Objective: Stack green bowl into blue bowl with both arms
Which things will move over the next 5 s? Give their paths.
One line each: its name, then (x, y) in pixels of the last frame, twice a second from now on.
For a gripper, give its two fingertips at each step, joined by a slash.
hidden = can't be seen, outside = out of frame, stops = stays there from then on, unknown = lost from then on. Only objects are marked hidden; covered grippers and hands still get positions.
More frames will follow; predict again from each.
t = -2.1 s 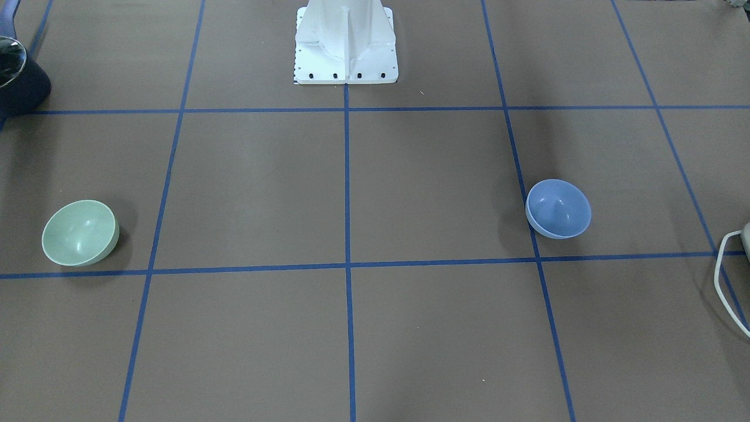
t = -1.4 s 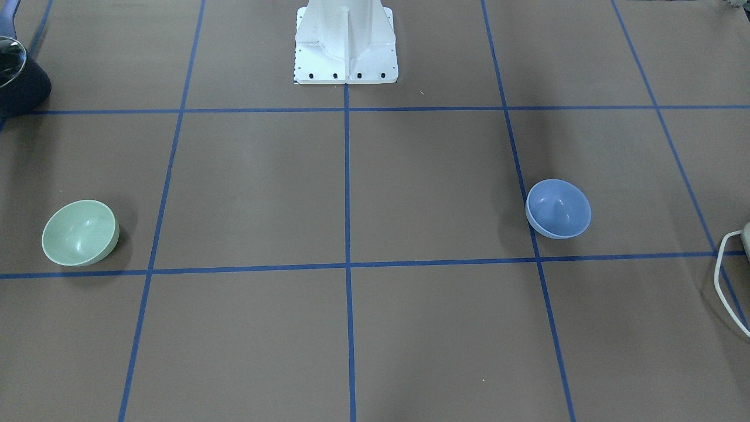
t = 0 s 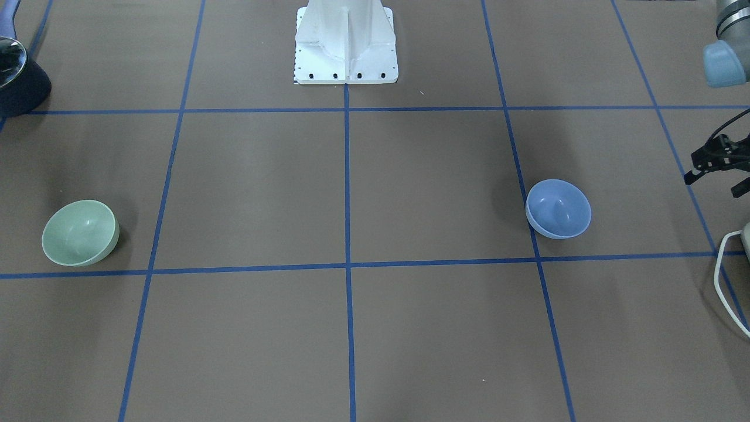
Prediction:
blue bowl: (558, 210) (558, 210) (557, 210) (555, 209) (543, 210) (509, 214) (456, 209) (391, 198) (346, 190) stops
robot's left gripper: (730, 195)/(686, 183) (646, 208)/(604, 199) (617, 223)/(583, 215) (598, 228)/(579, 223) (578, 225)/(568, 222) (554, 222)/(552, 222) (452, 206)/(451, 206) (395, 196)/(393, 196) (376, 192)/(374, 192) (377, 195)/(375, 195) (383, 195)/(366, 193)
robot's right gripper: outside (1, 224)/outside stops

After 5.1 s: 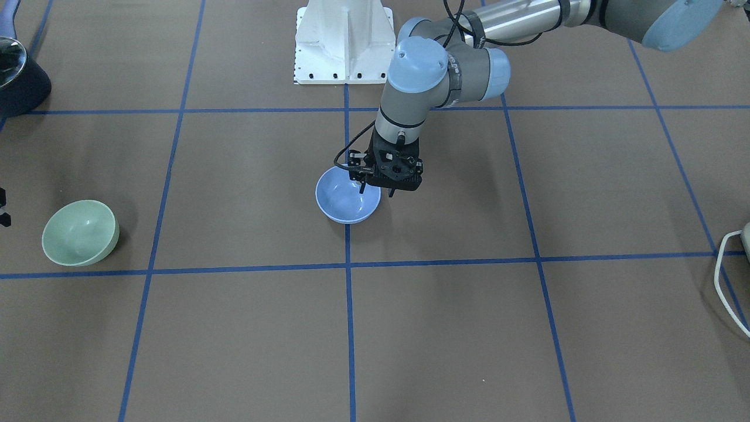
green bowl: (81, 233) (81, 233) (81, 233) (81, 233) (81, 233) (83, 232) (85, 230) (154, 227) (244, 222) (304, 207) (352, 190)
robot's left gripper: (386, 194)/(364, 191) (479, 204)/(435, 197) (668, 228)/(615, 215) outside outside outside outside outside outside stops
robot's right gripper: (6, 223)/outside (7, 222)/outside (6, 215)/outside (30, 210)/outside (60, 230)/(10, 252) (72, 241)/(33, 259) (60, 248)/(55, 250) (70, 249)/(67, 250) (203, 239)/(201, 240) (307, 211)/(305, 211) (326, 198)/(323, 198)

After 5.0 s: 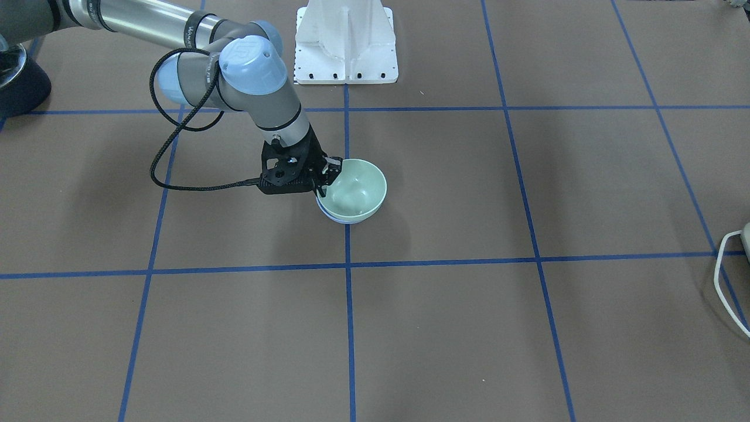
robot's right gripper: (325, 198)/(323, 199) (326, 196)/(323, 196) (323, 196)/(321, 196) (323, 196)/(321, 196) (324, 194)/(322, 194) (325, 195)/(322, 195) (333, 195)/(312, 196) (301, 219)/(254, 223) (154, 253)/(96, 264) outside outside

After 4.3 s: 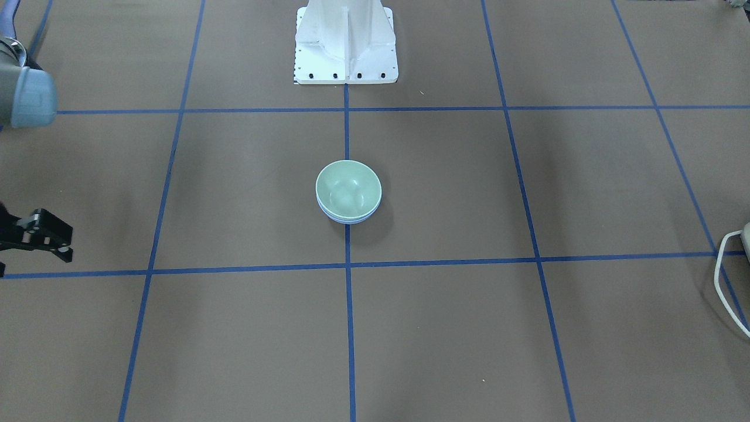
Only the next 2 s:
robot's right gripper: (69, 259)/(6, 272) outside outside outside outside

